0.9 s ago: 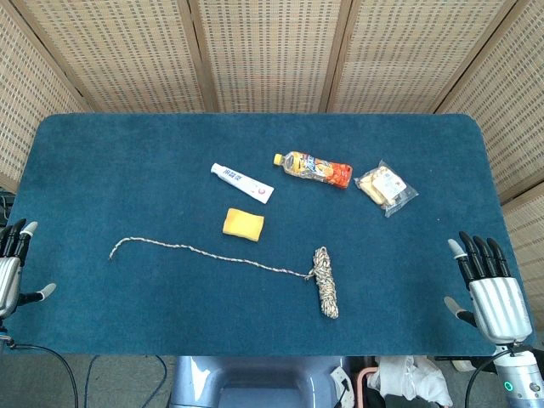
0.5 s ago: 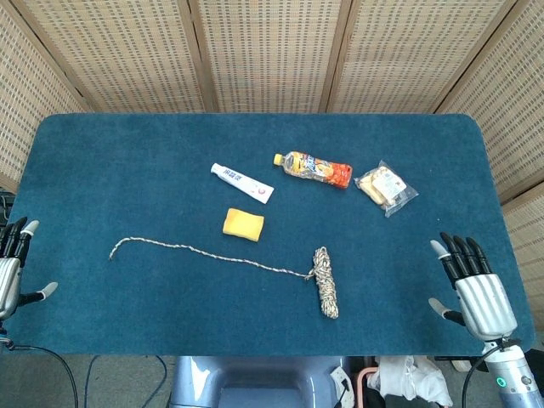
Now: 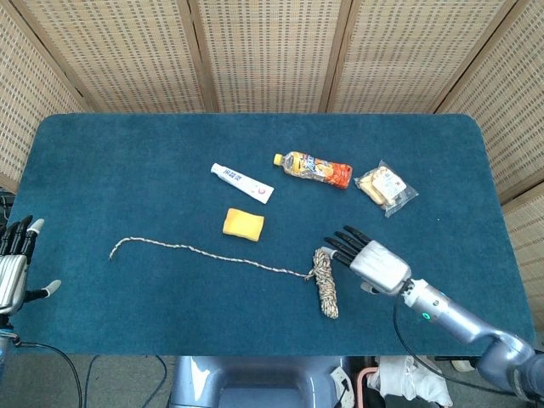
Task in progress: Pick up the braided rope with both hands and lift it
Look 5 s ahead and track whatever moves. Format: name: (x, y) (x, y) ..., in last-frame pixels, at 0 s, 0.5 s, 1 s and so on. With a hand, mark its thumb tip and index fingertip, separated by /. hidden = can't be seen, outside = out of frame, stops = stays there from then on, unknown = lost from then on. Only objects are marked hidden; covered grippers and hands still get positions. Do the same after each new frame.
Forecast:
braided rope: (289, 273) (289, 273) (290, 273) (293, 275) (298, 272) (299, 275) (299, 277) (300, 278) (301, 278) (298, 277) (290, 262)
left robot hand: (60, 281)/(42, 220) (60, 279)/(42, 218) (61, 278)/(44, 218) (69, 277)/(56, 218) (101, 266)/(103, 217) (145, 254)/(152, 225) (161, 250)/(165, 234) (167, 247)/(170, 238) (170, 245)/(173, 239) (166, 239)/(167, 234) (159, 235)/(160, 231)
right robot hand: (362, 286)/(322, 249) (320, 275)/(296, 265) (322, 277)/(307, 269) (331, 281)/(314, 270) (344, 282)/(324, 266) (346, 286)/(326, 270) (345, 289)/(324, 273) (346, 291)/(325, 275) (347, 292)/(326, 276) (340, 290)/(319, 273) (328, 268)/(313, 248)

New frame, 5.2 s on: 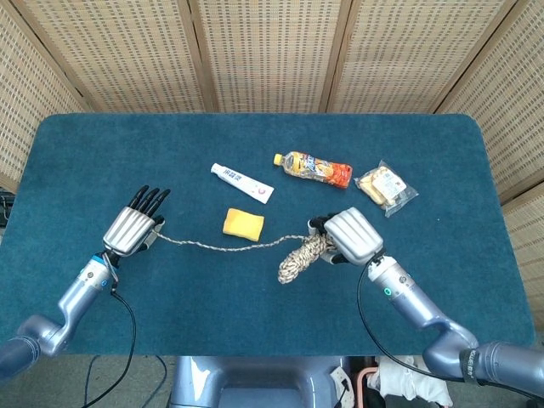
braided rope: (286, 252) (267, 221) (259, 207) (254, 214) (245, 224) (231, 234) (232, 230) (232, 218) (236, 197) (245, 179) (251, 170)
left robot hand: (156, 235)/(158, 231) (153, 241)/(156, 236) (170, 249)/(173, 245) (195, 245)/(196, 240) (210, 226)/(211, 221) (226, 171)/(229, 165) (215, 143)/(215, 137) (186, 147)/(186, 141) (176, 178)/(177, 173) (177, 205)/(178, 200) (176, 219)/(177, 215)
right robot hand: (322, 254)/(311, 234) (298, 225)/(298, 201) (289, 212)/(290, 189) (280, 218)/(282, 196) (266, 229)/(267, 209) (250, 243)/(247, 224) (252, 246)/(249, 225) (251, 235)/(249, 213) (254, 211)/(255, 189) (266, 192)/(269, 168) (273, 180)/(277, 158)

